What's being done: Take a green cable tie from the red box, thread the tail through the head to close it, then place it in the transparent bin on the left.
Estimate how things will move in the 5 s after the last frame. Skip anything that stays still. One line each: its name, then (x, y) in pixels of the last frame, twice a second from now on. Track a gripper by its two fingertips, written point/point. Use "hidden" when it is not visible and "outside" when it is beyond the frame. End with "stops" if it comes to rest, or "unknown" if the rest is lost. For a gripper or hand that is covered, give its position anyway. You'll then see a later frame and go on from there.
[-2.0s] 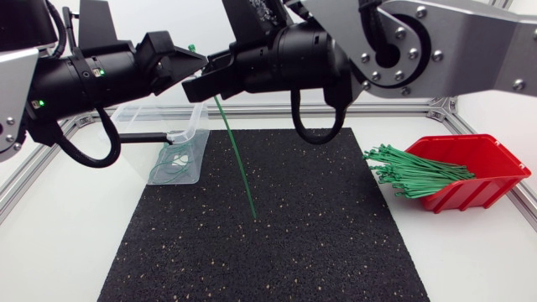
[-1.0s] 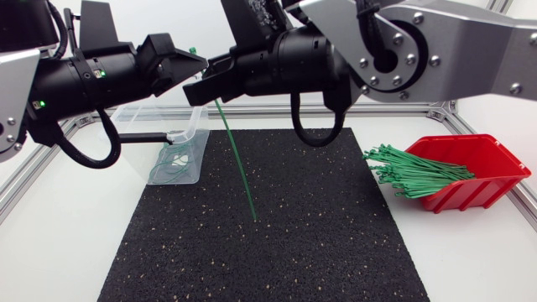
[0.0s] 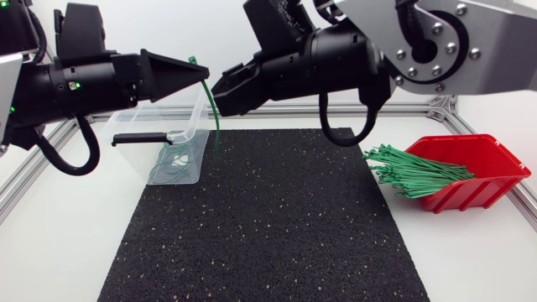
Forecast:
green cable tie: (211, 104) (213, 154) (216, 187) (215, 179) (221, 168) (232, 169) stops
robot's left gripper: (210, 73)/(210, 73) (205, 112)/(205, 112) (208, 124)/(208, 124) (209, 126)/(209, 126) (223, 134)/(223, 134) (243, 147)/(243, 147) (244, 147)/(244, 147) (243, 142)/(243, 142) (245, 144)/(245, 144) (246, 150)/(246, 150) (250, 149)/(250, 149)
robot's right gripper: (209, 91)/(223, 84) (245, 107)/(259, 94) (266, 159)/(284, 130) (282, 177)/(299, 151) (273, 184)/(294, 169) (270, 174)/(292, 169) (266, 173)/(291, 172) (269, 172)/(294, 168) (278, 177)/(302, 174) (285, 182)/(314, 175) (295, 190)/(325, 187)

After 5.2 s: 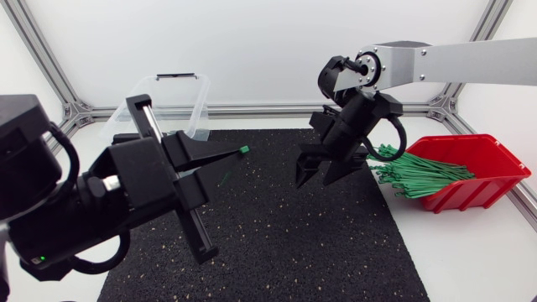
green cable tie: (232, 167) (243, 158) (249, 157) (253, 153) (255, 148) (254, 144) (252, 144) (252, 145) (254, 146) stops
robot's left gripper: (252, 150)/(252, 150) (261, 144)/(261, 144) (269, 142)/(270, 142) (269, 137)/(269, 137) (272, 128)/(272, 128) (271, 123)/(272, 123) (270, 121)/(270, 121) (271, 124)/(271, 124) (272, 124)/(272, 124) (274, 125)/(274, 125) (277, 127)/(277, 127)
robot's right gripper: (292, 189)/(323, 186) (285, 172)/(319, 174) (271, 168)/(305, 178) (251, 154)/(283, 175) (245, 150)/(273, 174) (238, 143)/(264, 169) (226, 144)/(251, 171) (223, 150)/(245, 173) (233, 153)/(243, 163) (233, 159)/(240, 166) (235, 166)/(241, 171)

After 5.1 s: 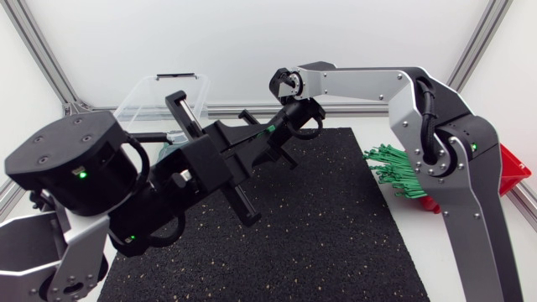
green cable tie: (257, 147) (258, 148) (257, 146) (248, 152) (242, 155) (241, 162) (239, 172) (235, 179) (236, 186) (240, 183) (244, 178)
robot's left gripper: (276, 127)/(276, 127) (277, 129)/(277, 130) (273, 127)/(273, 127) (255, 143)/(255, 143) (247, 155)/(247, 156) (240, 162)/(240, 162) (232, 173)/(232, 173) (218, 183)/(218, 183) (214, 189)/(214, 190) (225, 180)/(225, 180) (234, 173)/(234, 173)
robot's right gripper: (236, 165)/(241, 170) (241, 164)/(244, 166) (244, 161)/(244, 161) (245, 164)/(245, 164) (242, 166)/(242, 166) (247, 158)/(247, 158) (241, 149)/(241, 149) (244, 135)/(244, 135) (246, 140)/(246, 140) (250, 145)/(250, 145) (255, 133)/(255, 133)

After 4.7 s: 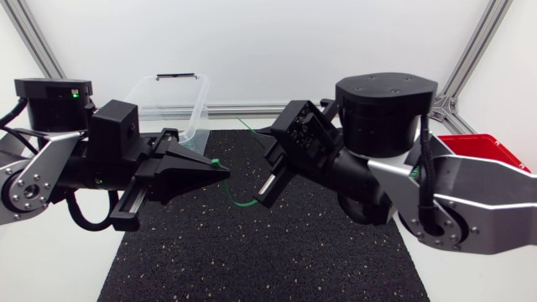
green cable tie: (242, 179) (246, 177) (246, 178) (248, 183) (250, 185) (250, 192) (250, 207) (249, 214) (248, 215) (246, 217) (246, 220)
robot's left gripper: (230, 177)/(230, 177) (236, 173)/(236, 173) (236, 182)/(236, 182) (237, 186)/(237, 186) (241, 198)/(241, 198) (239, 202)/(239, 202) (238, 218)/(238, 218) (232, 230)/(232, 230) (234, 227)/(234, 227) (234, 229)/(234, 229) (231, 234)/(231, 234)
robot's right gripper: (251, 136)/(251, 136) (252, 140)/(252, 140) (250, 141)/(250, 141) (248, 153)/(248, 153) (249, 153)/(249, 153) (251, 156)/(251, 156) (257, 172)/(257, 172) (253, 181)/(253, 181) (250, 189)/(250, 189) (254, 187)/(254, 187) (251, 193)/(251, 193)

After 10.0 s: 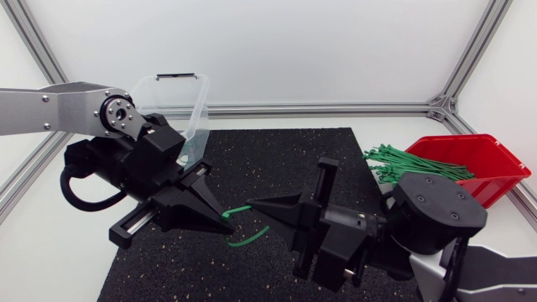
green cable tie: (243, 226) (243, 226) (243, 226) (243, 226) (243, 225) (244, 225) (245, 228) (243, 230) (244, 226) (242, 221) (238, 216)
robot's left gripper: (232, 236)/(232, 236) (231, 237)/(231, 237) (232, 232)/(232, 232) (230, 236)/(230, 236) (231, 234)/(231, 234) (231, 233)/(231, 233) (232, 233)/(232, 233) (233, 240)/(233, 240) (230, 239)/(230, 239) (230, 239)/(230, 239) (226, 224)/(226, 224)
robot's right gripper: (245, 203)/(245, 203) (245, 203)/(245, 203) (244, 204)/(244, 204) (245, 203)/(245, 203) (246, 202)/(246, 202) (246, 203)/(246, 203) (247, 206)/(247, 206) (243, 205)/(243, 205) (242, 204)/(242, 204) (241, 193)/(241, 193) (238, 189)/(238, 189)

